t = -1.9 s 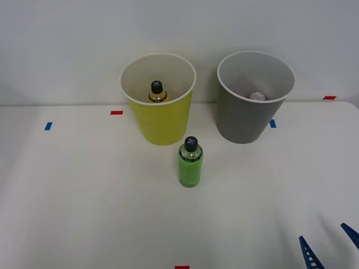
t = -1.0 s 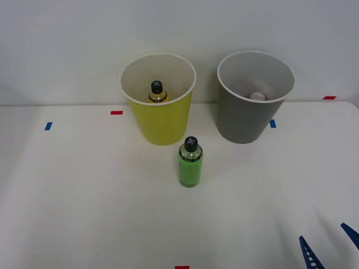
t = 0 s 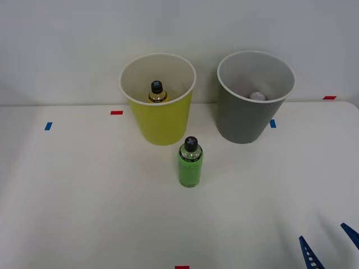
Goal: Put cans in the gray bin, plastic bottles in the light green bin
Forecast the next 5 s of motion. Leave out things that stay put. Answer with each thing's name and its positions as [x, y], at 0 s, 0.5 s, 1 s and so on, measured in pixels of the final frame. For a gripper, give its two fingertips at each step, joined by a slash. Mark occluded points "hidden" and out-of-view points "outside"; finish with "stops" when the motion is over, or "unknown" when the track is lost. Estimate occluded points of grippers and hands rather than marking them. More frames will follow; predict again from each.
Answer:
robot's right gripper: [304, 241]/[343, 229] [304, 241]/[343, 229] [304, 241]/[343, 229] [304, 241]/[343, 229] [304, 241]/[343, 229] [296, 242]/[330, 230] [270, 239]/[305, 219] [247, 230]/[281, 209] [219, 206]/[251, 187] [200, 189]/[231, 172] [185, 177]/[215, 163]

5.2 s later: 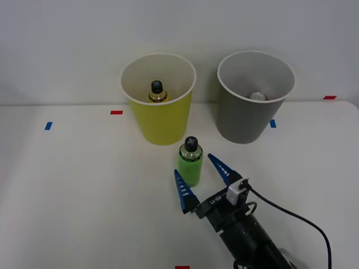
green plastic bottle: [191, 163] [191, 163] [191, 163] [191, 163] [191, 163] [191, 163] [191, 162] [192, 162] [194, 163] [208, 166] [229, 149]
robot's right gripper: [177, 171]/[208, 156] [173, 168]/[204, 150] [170, 163]/[201, 146] [171, 166]/[201, 147] [173, 167]/[203, 149] [171, 167]/[201, 148] [167, 165]/[197, 147] [177, 158]/[194, 147] [183, 154]/[190, 151] [197, 158]/[203, 154] [217, 137]/[223, 133]

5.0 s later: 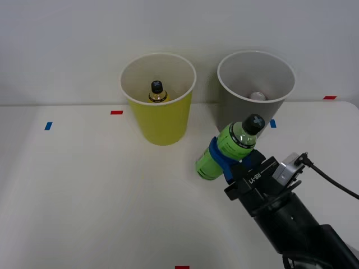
green plastic bottle: [229, 149] [208, 105] [187, 62] [168, 27] [161, 23] [155, 22] [152, 24] [148, 26] [147, 64] [149, 93] [149, 100]
robot's right gripper: [217, 137]/[223, 133] [212, 70]/[219, 68] [184, 25]/[191, 25] [156, 11]/[164, 11] [147, 12]/[155, 12] [145, 8]/[153, 8] [142, 11]/[149, 11] [137, 12]/[145, 12] [125, 20]/[149, 21] [113, 15]/[151, 18] [118, 9]/[157, 12]

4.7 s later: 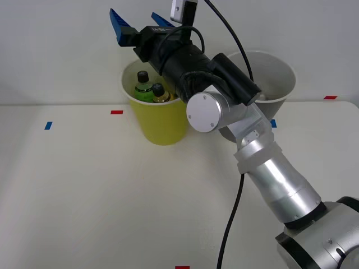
green plastic bottle: [149, 99] [149, 100] [149, 103] [149, 108] [148, 105] stops
robot's right gripper: [114, 13]/[153, 17] [121, 10]/[159, 12] outside/[164, 1] [168, 28]/[201, 31] [212, 78]/[244, 76] [249, 134]/[287, 128] [271, 180]/[313, 175] [289, 204]/[335, 201] [299, 226]/[344, 226] [299, 247]/[335, 239] [297, 249]/[325, 238]

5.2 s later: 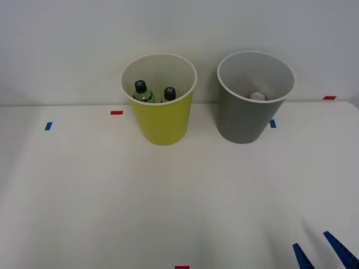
robot's right gripper: [299, 248]/[326, 237] [298, 243]/[324, 231] [298, 244]/[325, 232] [296, 245]/[323, 231] [284, 247]/[314, 229] [286, 251]/[318, 233] [283, 254]/[314, 236] [274, 254]/[305, 236] stops

